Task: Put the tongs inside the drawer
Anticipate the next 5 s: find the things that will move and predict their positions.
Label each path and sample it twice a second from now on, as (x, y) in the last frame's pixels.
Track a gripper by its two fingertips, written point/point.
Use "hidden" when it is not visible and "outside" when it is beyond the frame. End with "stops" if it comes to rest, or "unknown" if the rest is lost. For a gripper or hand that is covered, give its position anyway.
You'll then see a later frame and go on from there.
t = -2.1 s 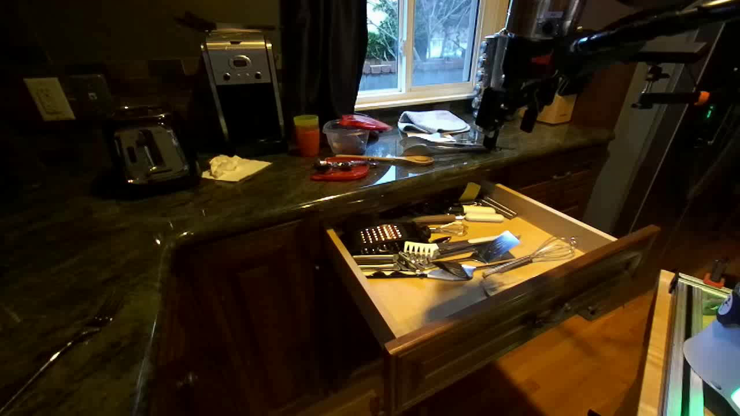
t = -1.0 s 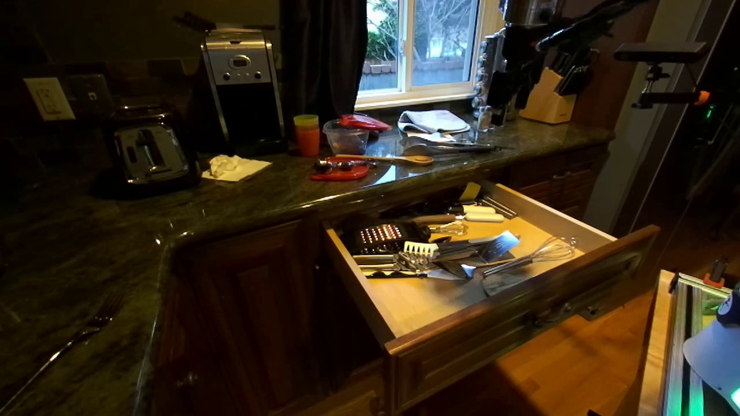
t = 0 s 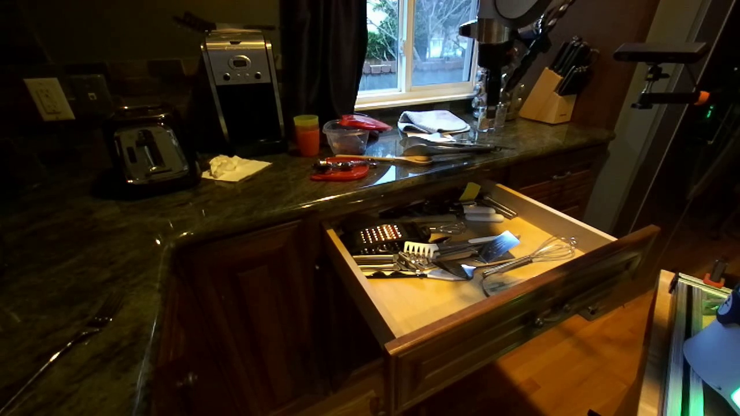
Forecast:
metal tongs with gray tips: (450, 149) (450, 149) (450, 149) (450, 149) (450, 149) (450, 149) (450, 149) (450, 149) (451, 147) (459, 133) (475, 136)
gripper: (490, 102)/(491, 118) (488, 103)/(488, 118) (474, 115)/(473, 129) (472, 123)/(472, 135) (468, 131)/(469, 141) (461, 139)/(462, 144) (461, 139)/(461, 146) (461, 147)/(461, 150) (461, 146)/(461, 148) (481, 132)/(482, 133) (497, 134)/(499, 135)

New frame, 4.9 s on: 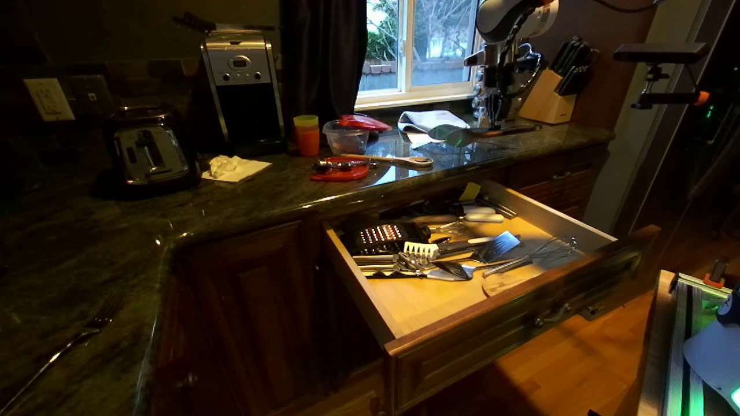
metal tongs with gray tips: (474, 134) (479, 149) (482, 166) (478, 180) (474, 193) (469, 206) (463, 213) stops
gripper: (495, 133)/(497, 134) (495, 151)/(498, 152) (498, 165)/(501, 166) (498, 165)/(500, 166) (494, 181)/(497, 183) (487, 202)/(489, 203) (478, 208)/(480, 210) (474, 213)/(475, 215) (472, 212)/(473, 215) (474, 211)/(479, 221) (490, 182)/(496, 196)

